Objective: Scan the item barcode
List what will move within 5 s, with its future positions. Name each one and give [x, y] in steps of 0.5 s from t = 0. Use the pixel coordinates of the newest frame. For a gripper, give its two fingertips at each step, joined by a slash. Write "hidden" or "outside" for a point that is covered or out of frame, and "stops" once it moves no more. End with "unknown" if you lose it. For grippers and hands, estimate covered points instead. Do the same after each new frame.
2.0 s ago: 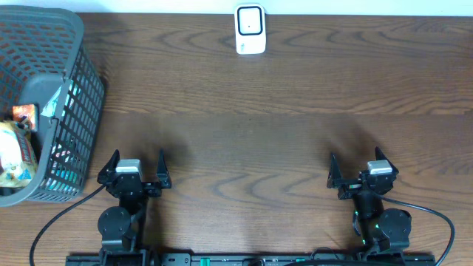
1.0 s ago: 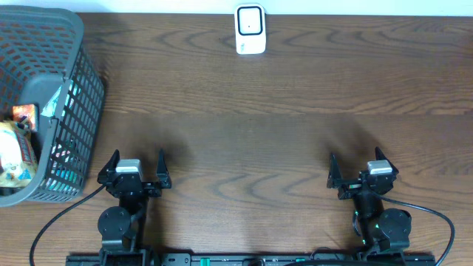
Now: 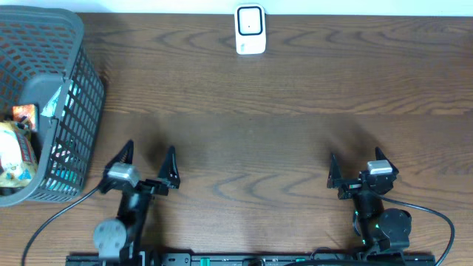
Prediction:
colourful snack bag: [13, 154] [13, 154] [13, 154] [13, 154] [13, 154] [13, 154] [48, 112] [92, 60] [202, 35] [270, 90] [287, 103]
robot's left gripper: [133, 141]/[171, 147] [96, 109]/[144, 120] outside/[26, 4] outside outside/[31, 143] [9, 166]/[37, 147] [2, 143]/[5, 141] outside [202, 32]/[205, 31] [271, 97]/[279, 96] [242, 60]/[259, 55]

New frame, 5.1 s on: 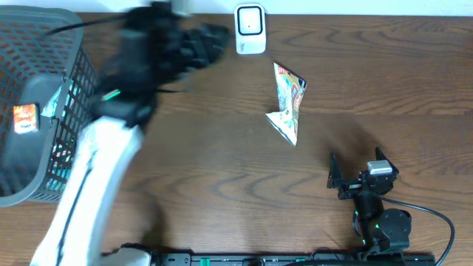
grey plastic basket: [46, 104] [46, 104] [46, 104] [46, 104] [47, 107] [48, 111] stops
robot's left gripper: [208, 37]/[227, 31] outside/[14, 49] outside outside/[9, 124] [18, 175]/[48, 146] [41, 190]/[61, 156] [52, 199]/[64, 172] [56, 183]/[57, 181] [18, 128]/[18, 125] [35, 183]/[43, 161] [55, 196]/[65, 176]

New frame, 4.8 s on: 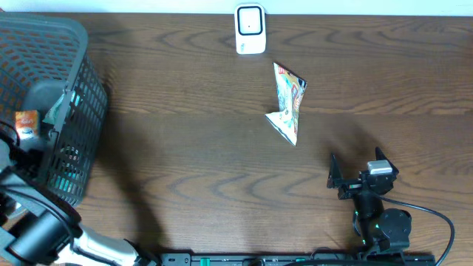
small teal tissue pack: [63, 178] [63, 178] [31, 154] [31, 51] [149, 94] [197, 112] stops
robot's left gripper: [51, 194]/[61, 174] [60, 185]/[62, 181] [24, 156]/[25, 155] [17, 65]/[18, 64] [198, 59]/[199, 58] [228, 90]/[241, 87] [78, 57]/[105, 43] outside/[8, 79] outside/[9, 101] [34, 123]/[47, 100] [48, 108]/[72, 93]

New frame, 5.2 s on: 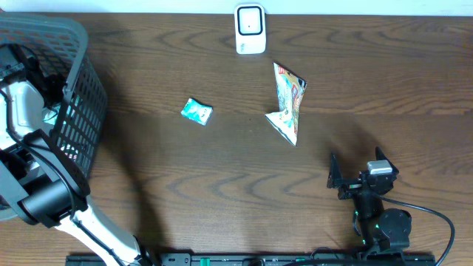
light teal wipes packet: [61, 109] hidden hidden hidden [3, 10] [191, 34] [239, 86] [249, 105] stops
robot's left gripper: [42, 106]/[67, 92] [54, 110]/[74, 103] [61, 121]/[83, 113] [57, 104]/[60, 102] [26, 34]/[30, 30] [199, 51]/[203, 49] [232, 93]/[250, 87] [206, 70]/[232, 60] [4, 70]/[29, 41] outside/[31, 97] [18, 117]/[50, 112]

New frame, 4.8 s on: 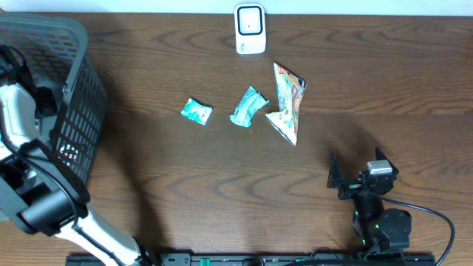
small orange tissue pack: hidden hidden [27, 124] [27, 124] hidden [135, 15] [212, 46] [236, 77] [238, 83] stops
robot's left gripper: [14, 116]/[46, 110] [19, 119]/[49, 115] [21, 118]/[47, 114] [30, 129]/[32, 129] [11, 75]/[13, 75] [102, 11]/[104, 10] [226, 55]/[228, 55] [220, 76]/[242, 72] [148, 41]/[185, 29] outside/[14, 55] outside/[9, 108]

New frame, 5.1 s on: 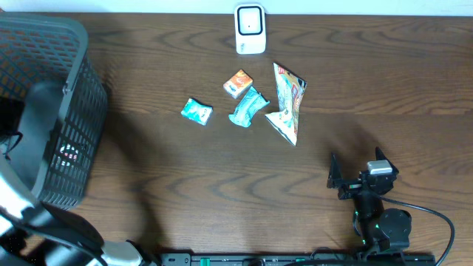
dark green box with round label: [69, 154] [69, 154] [69, 154] [70, 154] [71, 154] hidden hidden [122, 44] hidden hidden [203, 83]
robot's left gripper: [5, 153]/[16, 113] [44, 169]/[61, 138] [61, 166]/[78, 136] [66, 170]/[82, 140] [69, 166]/[81, 143] [67, 164]/[76, 145] [15, 118]/[24, 93] [81, 59]/[95, 40] [194, 78]/[214, 71] [196, 97]/[225, 89] [162, 70]/[197, 59]

